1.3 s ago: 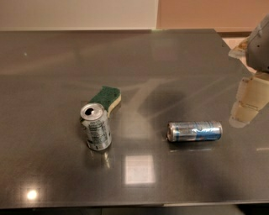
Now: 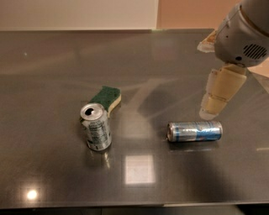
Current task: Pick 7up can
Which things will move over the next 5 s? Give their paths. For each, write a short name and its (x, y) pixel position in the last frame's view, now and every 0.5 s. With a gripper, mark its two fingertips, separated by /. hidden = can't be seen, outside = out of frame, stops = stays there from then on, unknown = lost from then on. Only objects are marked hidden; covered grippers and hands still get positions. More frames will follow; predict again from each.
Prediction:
silver and green 7up can: (96, 127) (96, 127) (96, 127) (96, 127) (96, 127) (96, 127) (96, 128) (96, 127) (95, 120) (94, 102) (93, 84)
robot gripper: (206, 116)/(199, 48) (181, 120)/(174, 53) (157, 124)/(149, 58) (137, 133)/(129, 67) (117, 141)/(110, 77) (101, 146)/(95, 88) (94, 142)/(89, 104) (88, 138)/(85, 113) (87, 128)/(83, 102) (87, 110)/(82, 81) (87, 92)/(80, 60)

